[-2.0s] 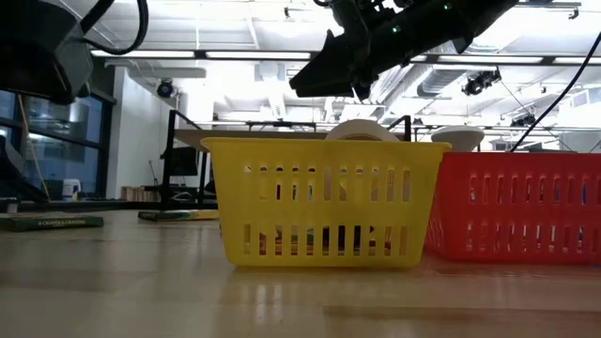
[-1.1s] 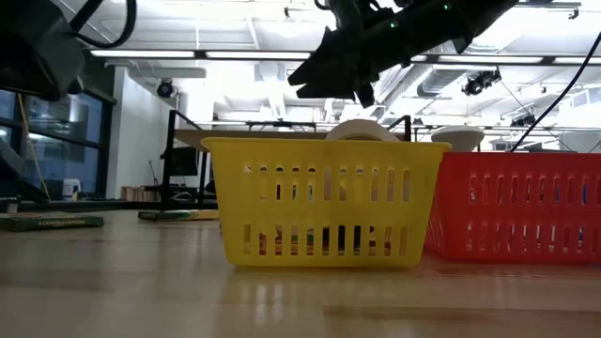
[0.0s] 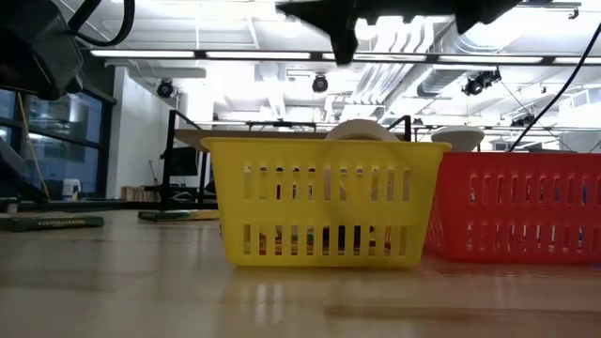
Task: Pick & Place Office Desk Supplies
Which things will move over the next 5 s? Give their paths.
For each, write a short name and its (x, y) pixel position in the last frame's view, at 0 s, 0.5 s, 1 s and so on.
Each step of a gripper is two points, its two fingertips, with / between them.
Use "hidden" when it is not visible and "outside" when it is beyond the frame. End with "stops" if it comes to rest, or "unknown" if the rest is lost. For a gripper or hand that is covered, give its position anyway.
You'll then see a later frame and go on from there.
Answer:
robot's right gripper: outside/(275, 1) outside outside outside outside outside outside outside outside outside outside

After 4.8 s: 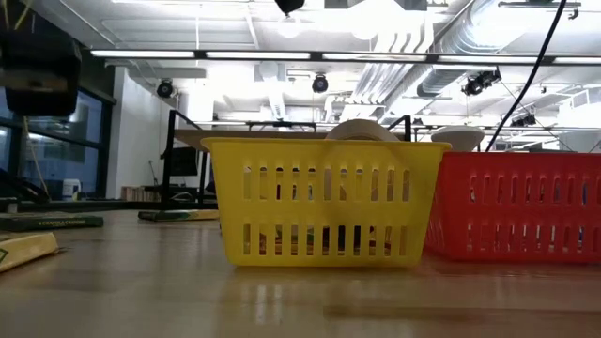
green and yellow Crayola crayon box: (11, 253) (15, 253) (15, 253) (15, 253) (15, 254) (20, 255) (39, 249) (26, 242) stops
robot's left gripper: outside outside outside outside outside outside (78, 269)/(78, 269) (78, 236)/(78, 236) (86, 227)/(86, 227) (65, 109)/(65, 109) outside

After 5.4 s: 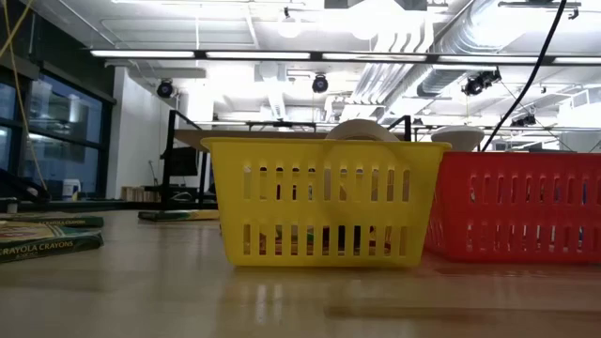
green and yellow Crayola crayon box: (26, 240) (26, 240) (26, 240) (28, 241) (38, 243) (49, 246) (54, 247) (57, 247) (53, 248) stops
robot's left gripper: outside outside outside outside outside outside (5, 226)/(5, 226) (26, 217)/(26, 217) (1, 222)/(1, 222) (8, 205)/(8, 205) (33, 159)/(33, 159)
robot's right gripper: outside outside (38, 15)/(38, 15) (101, 97)/(101, 97) (86, 143)/(86, 143) (80, 145)/(80, 146) (106, 124)/(106, 124) (85, 138)/(85, 138) (81, 134)/(82, 134) (59, 123)/(59, 123) (55, 119)/(55, 119)

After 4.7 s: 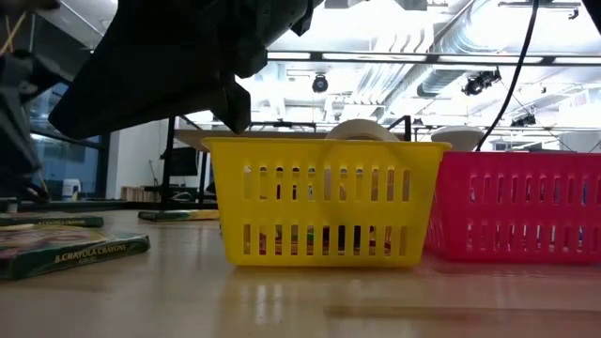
green and yellow Crayola crayon box: (51, 249) (51, 249) (38, 254) (26, 259) (13, 265) (21, 271) (28, 276) (33, 280) stops
yellow plastic basket: (324, 201) (324, 201) (324, 201) (324, 201) (324, 201) (324, 201) (324, 201) (324, 201) (323, 202) (305, 204) (242, 202)
roll of masking tape: (362, 161) (362, 161) (362, 161) (362, 161) (362, 161) (362, 161) (362, 161) (362, 161) (361, 162) (343, 165) (261, 169)
robot's left gripper: (32, 166)/(32, 166) (18, 183)/(17, 183) outside outside outside outside outside outside outside outside outside
robot's right gripper: (59, 123)/(59, 123) (43, 112)/(44, 113) (3, 84)/(3, 84) outside outside outside outside outside outside outside outside

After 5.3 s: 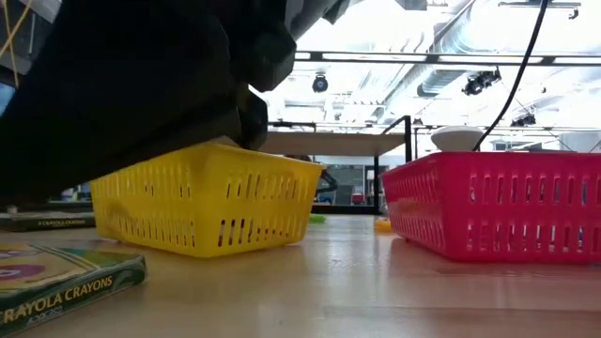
green and yellow Crayola crayon box: (38, 281) (38, 281) (38, 281) (21, 284) (20, 283) (14, 281) (12, 281) (6, 278) (8, 277) (13, 277) (18, 276)
robot's right gripper: outside (22, 217)/(23, 217) (33, 219)/(33, 219) (20, 281)/(20, 281) (18, 282)/(19, 282) (8, 279)/(9, 279) (11, 277)/(11, 276) outside outside outside outside

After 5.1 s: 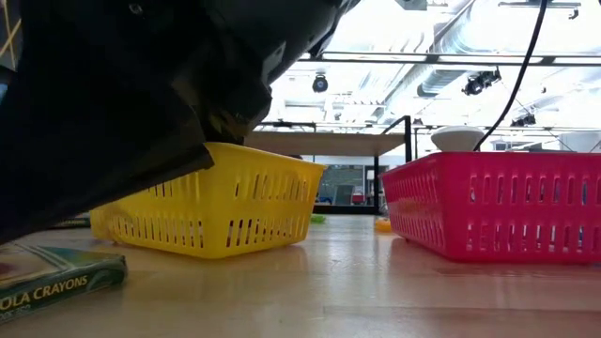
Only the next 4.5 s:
green and yellow Crayola crayon box: (19, 276) (30, 278) (41, 280) (52, 282) (56, 282) (59, 283) stops

